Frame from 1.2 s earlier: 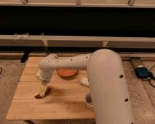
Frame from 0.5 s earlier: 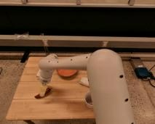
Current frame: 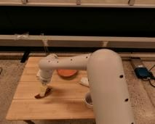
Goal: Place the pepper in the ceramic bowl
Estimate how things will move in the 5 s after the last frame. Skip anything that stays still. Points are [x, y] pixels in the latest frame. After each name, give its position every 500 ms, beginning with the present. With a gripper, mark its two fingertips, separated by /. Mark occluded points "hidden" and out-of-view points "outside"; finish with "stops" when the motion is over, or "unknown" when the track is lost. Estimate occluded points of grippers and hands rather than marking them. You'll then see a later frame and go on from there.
dark red pepper: [44, 94] [44, 94] [44, 94] [44, 94] [44, 94] [44, 94] [44, 94] [44, 94] [43, 94] [43, 91] [43, 89]
robot's right gripper: [41, 96]/[42, 82] [41, 96]/[42, 82] [41, 96]/[42, 82] [42, 97]/[43, 83] [43, 99]/[44, 85] [42, 101]/[44, 86] [42, 102]/[45, 87] [43, 102]/[45, 88] [44, 99]/[45, 91] [44, 96]/[44, 95] [45, 90]/[45, 89]

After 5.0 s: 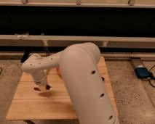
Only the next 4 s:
dark red pepper: [43, 89] [52, 80] [57, 75] [61, 70] [65, 68] [67, 67] [67, 67] [67, 67] [68, 69]
robot's right gripper: [45, 90]/[45, 89] [54, 81]/[54, 80] [60, 75]/[60, 75] [64, 72]/[64, 71] [67, 70]/[67, 70] [67, 71]/[70, 66] [66, 74]/[71, 64] [65, 73]/[71, 63] [64, 72]/[69, 62]

